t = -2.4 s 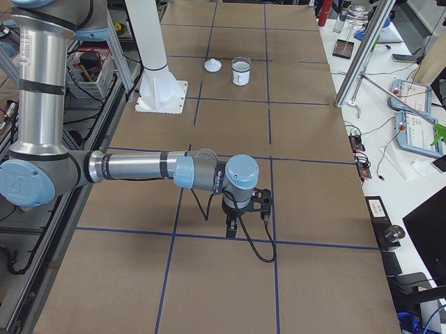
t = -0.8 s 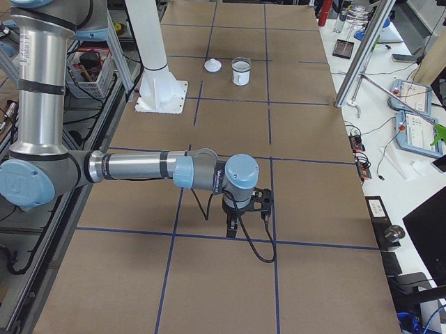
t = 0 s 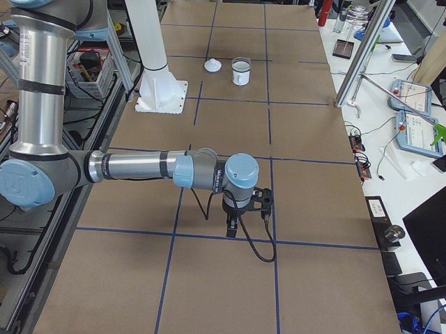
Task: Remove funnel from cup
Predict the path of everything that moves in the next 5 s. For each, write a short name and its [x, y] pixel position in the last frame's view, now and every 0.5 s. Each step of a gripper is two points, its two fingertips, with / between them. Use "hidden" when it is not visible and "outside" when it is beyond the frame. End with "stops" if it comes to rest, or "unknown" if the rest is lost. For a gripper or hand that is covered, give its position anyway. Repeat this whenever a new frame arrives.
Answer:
clear glass funnel: [241, 65] [241, 65] [241, 65] [241, 65] [241, 65] [241, 65] [241, 65] [242, 65] [242, 64] [242, 64] [246, 55]
right gripper: outside outside outside outside outside [240, 42]/[240, 40] [238, 56]/[238, 54] [240, 58]/[240, 56] [241, 59]/[241, 57] [242, 60]/[242, 58] [246, 50]/[246, 49]

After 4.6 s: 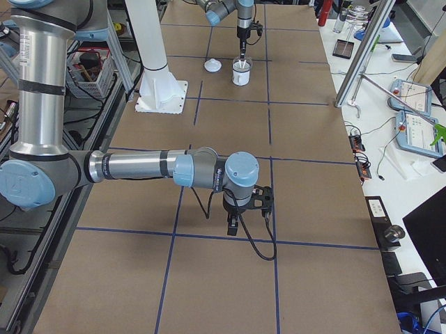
clear glass funnel: [242, 64] [247, 53] [261, 50] [277, 48] [285, 55] [292, 63] [296, 70] [295, 74] stops
right gripper: [242, 60]/[242, 58] [246, 49]/[246, 47] [260, 46]/[260, 44] [275, 44]/[275, 43] [283, 52]/[282, 50] [290, 60]/[289, 58] [294, 65]/[294, 63] [295, 66]/[294, 65] [291, 64]/[290, 61] [276, 52]/[275, 49] [259, 45]/[259, 42]

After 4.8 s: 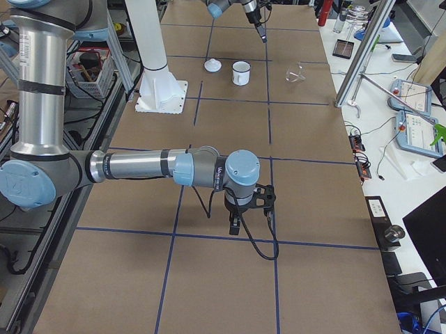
white lid with knob: [213, 65] [213, 65] [213, 65] [213, 65] [213, 65] [213, 65] [213, 65] [217, 61] [221, 56] [226, 53] [236, 57]
right gripper: [266, 43]/[265, 40] [245, 48]/[245, 45] [225, 53]/[225, 50] [220, 59]/[220, 56] [215, 64]/[215, 61] [213, 63]/[213, 61] [213, 62]/[213, 60] [217, 58]/[217, 56] [221, 54]/[221, 52] [226, 51]/[226, 49] [236, 55]/[236, 52]

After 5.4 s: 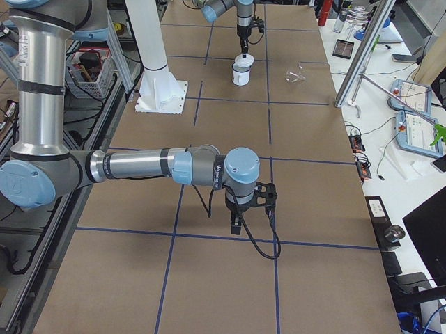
right gripper: [244, 58]/[244, 56] [242, 60]/[242, 58] [241, 62]/[241, 60] [241, 62]/[241, 60] [240, 62]/[240, 60] [240, 63]/[240, 60] [242, 61]/[242, 58] [247, 45]/[247, 41] [252, 28]/[253, 25] outside outside

